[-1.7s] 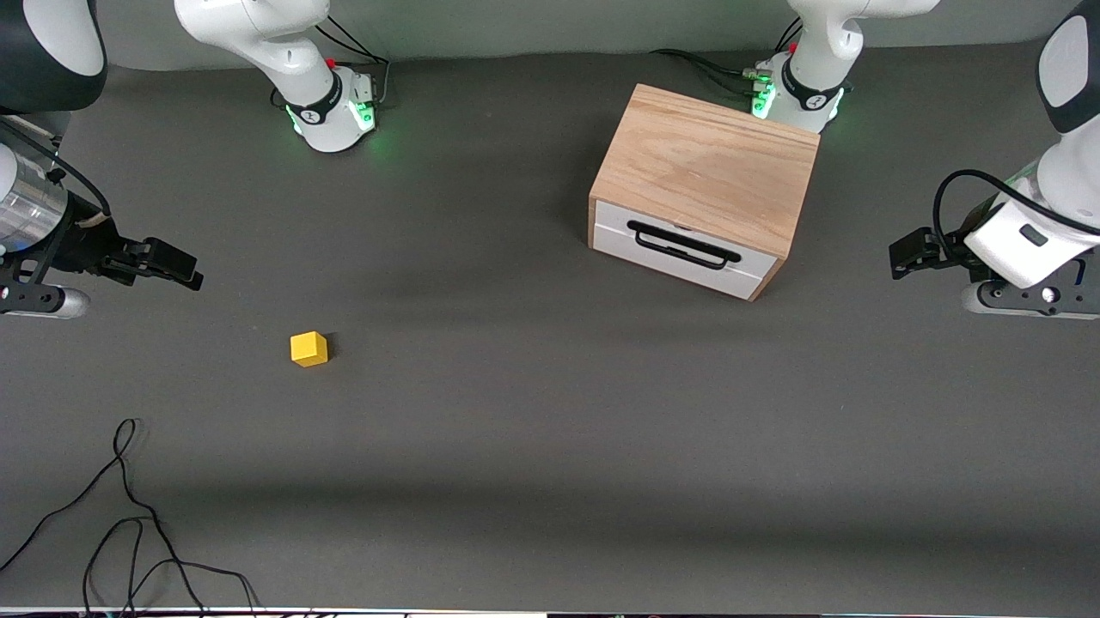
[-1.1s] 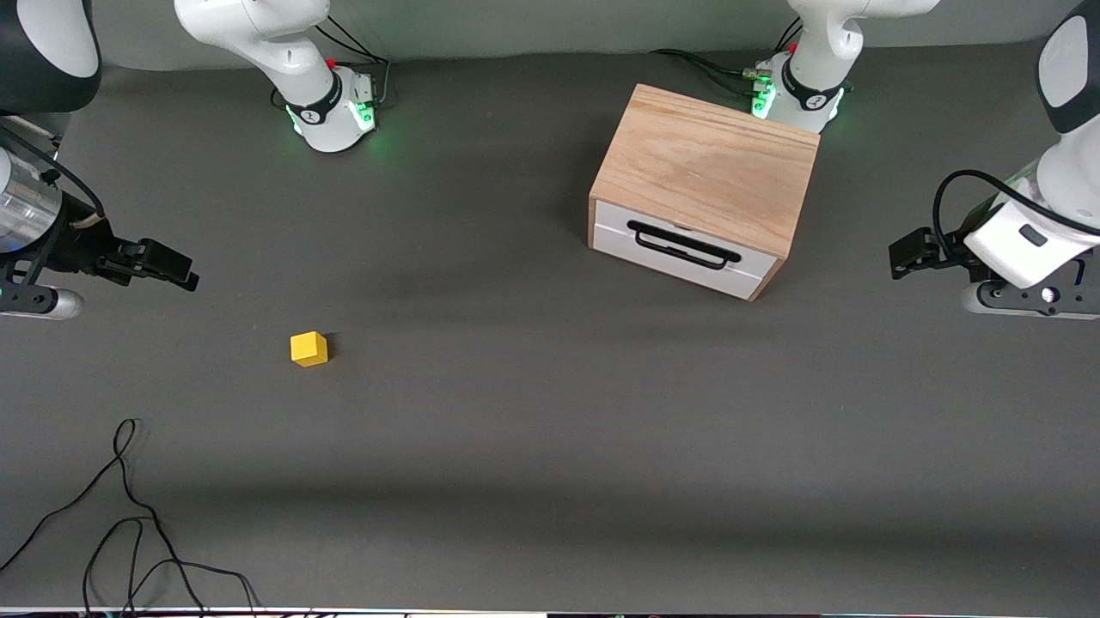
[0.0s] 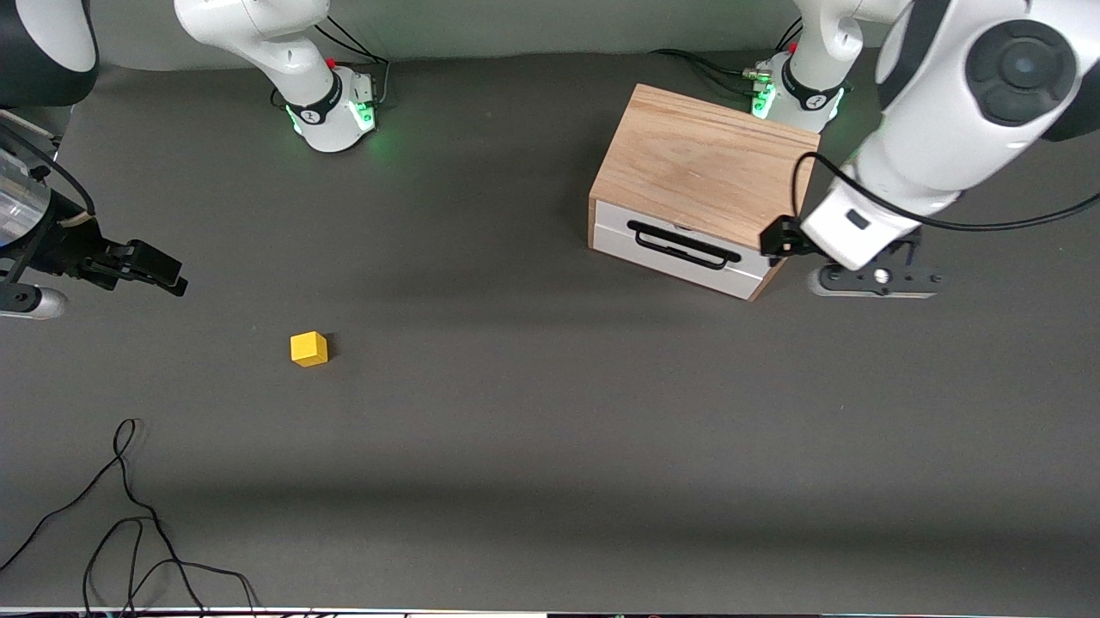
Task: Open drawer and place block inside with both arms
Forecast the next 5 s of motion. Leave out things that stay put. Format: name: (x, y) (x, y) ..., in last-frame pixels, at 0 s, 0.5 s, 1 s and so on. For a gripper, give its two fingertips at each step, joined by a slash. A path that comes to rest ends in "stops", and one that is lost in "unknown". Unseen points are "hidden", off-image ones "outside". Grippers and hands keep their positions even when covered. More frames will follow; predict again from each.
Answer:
robot's left gripper: (775, 260)/(843, 261) (684, 241)/(746, 232) (672, 246)/(722, 213) (662, 249)/(696, 201) (669, 252)/(698, 202) (661, 283)/(686, 236) (664, 290)/(688, 245) (665, 291)/(689, 247) (661, 295)/(684, 252) (661, 295)/(683, 253) (657, 305)/(680, 263)
robot's right gripper: (118, 284)/(181, 290) (122, 284)/(186, 289) (132, 283)/(197, 287) (132, 283)/(196, 287) (132, 283)/(196, 287) (133, 283)/(197, 287) (133, 283)/(197, 287) (135, 283)/(199, 286) (146, 282)/(211, 284) stops

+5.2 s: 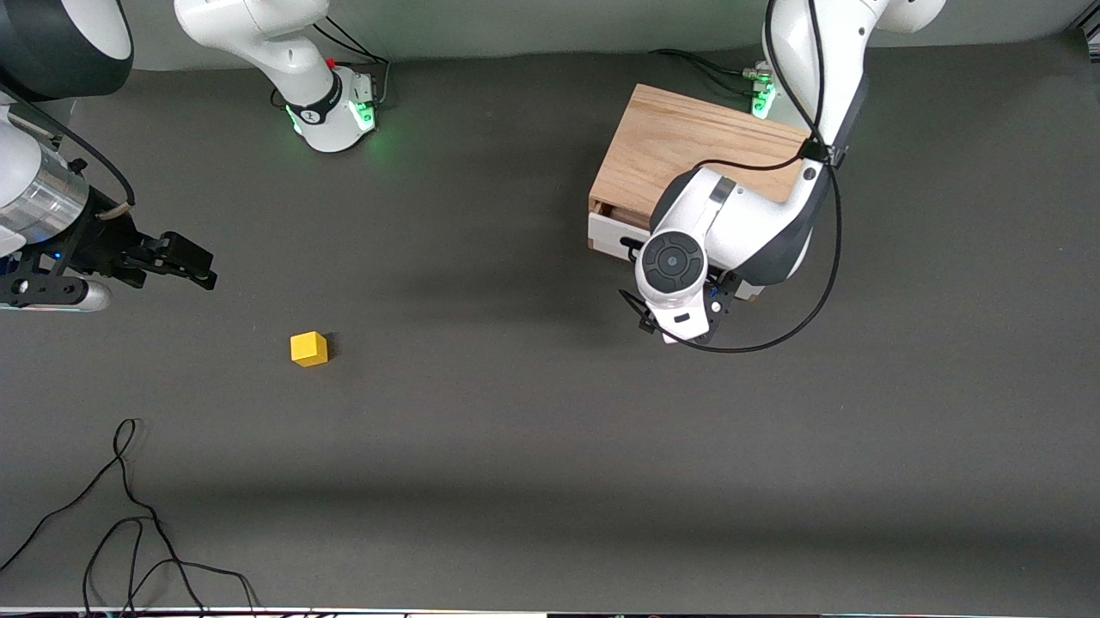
white-fronted drawer with black handle: (693, 216) (688, 229) (684, 239) (679, 251) (677, 257) stops
robot's left gripper: (654, 314)/(676, 271) (648, 328)/(671, 285) (642, 340)/(664, 297) (635, 353)/(658, 309) (630, 370)/(652, 325) (626, 377)/(648, 332) (636, 398)/(658, 350) (724, 397)/(761, 351) (840, 348)/(901, 321) (930, 308)/(999, 297) (942, 280)/(1014, 275)
robot's right gripper: (146, 282)/(211, 284) (146, 282)/(211, 284) (146, 282)/(211, 284) (146, 282)/(211, 284) (146, 282)/(211, 284) (146, 282)/(211, 284) (146, 282)/(211, 284) (146, 282)/(211, 284) (140, 282)/(205, 284) (138, 285)/(202, 290) (149, 304)/(209, 311)

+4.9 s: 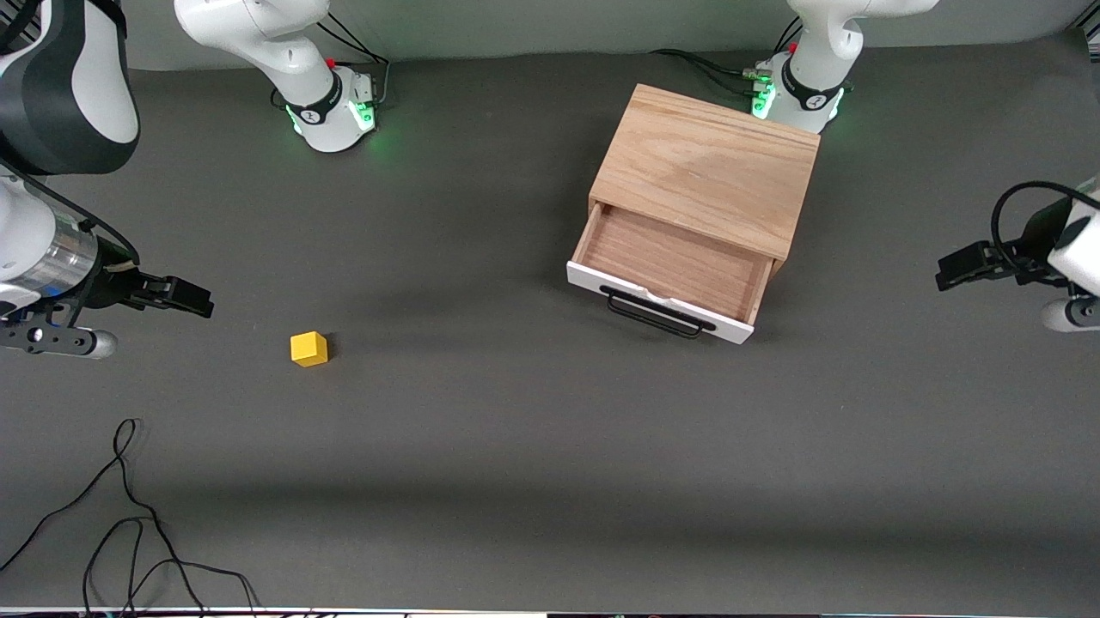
yellow block: (309, 348) (309, 348) (309, 348) (309, 348) (309, 348) (309, 348) (309, 348) (307, 348) (307, 348) (309, 343) (315, 323)
robot's left gripper: (942, 284)/(1014, 278) (931, 264)/(1004, 261) (924, 261)/(998, 263) stops
robot's right gripper: (147, 303)/(208, 311) (169, 318)/(227, 321) (196, 338)/(251, 335) (220, 336)/(271, 330) (255, 340)/(302, 333) (270, 349)/(315, 344) (277, 354)/(321, 349) (290, 354)/(316, 351) (291, 354)/(316, 351) (297, 350)/(324, 345) (295, 329)/(326, 326)

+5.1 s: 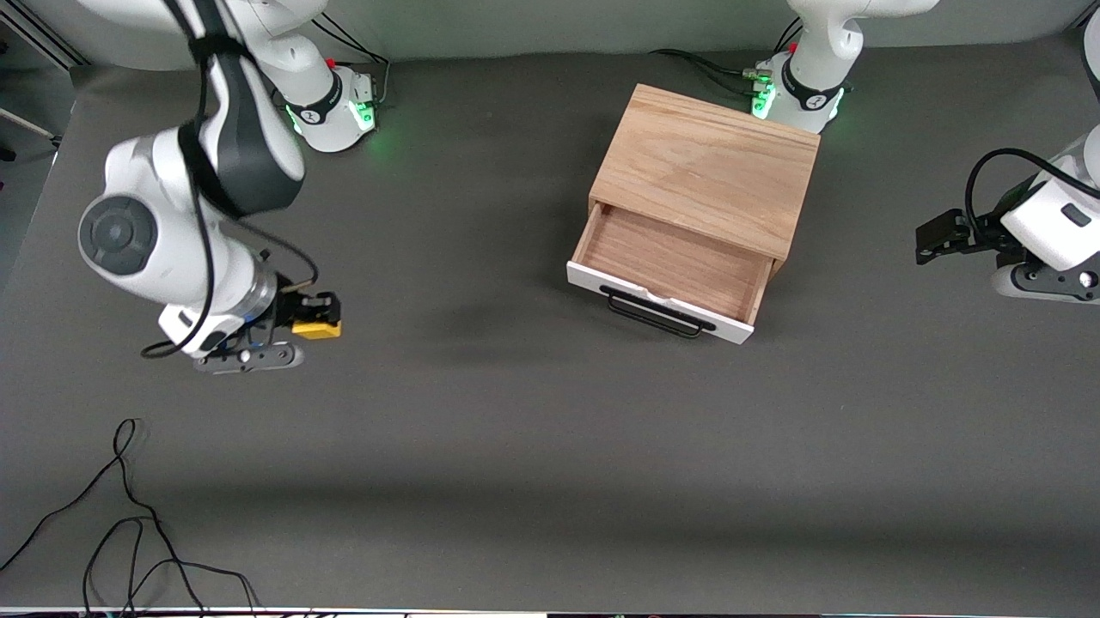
yellow block: (316, 319) (404, 291) (491, 263) hidden hidden hidden hidden hidden hidden (636, 252) (636, 252)
robot's right gripper: (302, 323)/(334, 320) (410, 279)/(446, 281) (481, 261)/(516, 265) (536, 254)/(570, 259) (594, 232)/(627, 237) (613, 242)/(644, 246) (621, 248)/(651, 253) (620, 250)/(649, 256) (620, 254)/(648, 260) (616, 247)/(664, 255) (611, 233)/(664, 242)

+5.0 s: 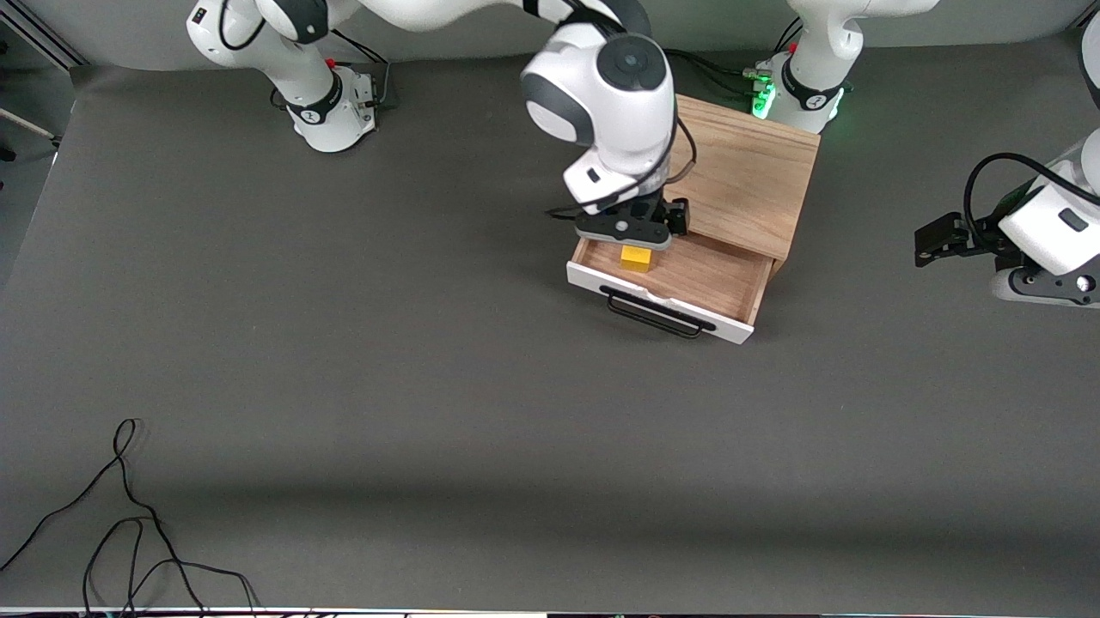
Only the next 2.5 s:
robot's right gripper: (610, 232)/(664, 241) (518, 259)/(578, 268) (370, 291)/(432, 296) (239, 299)/(297, 309) (158, 288)/(214, 297) (151, 288)/(209, 295)

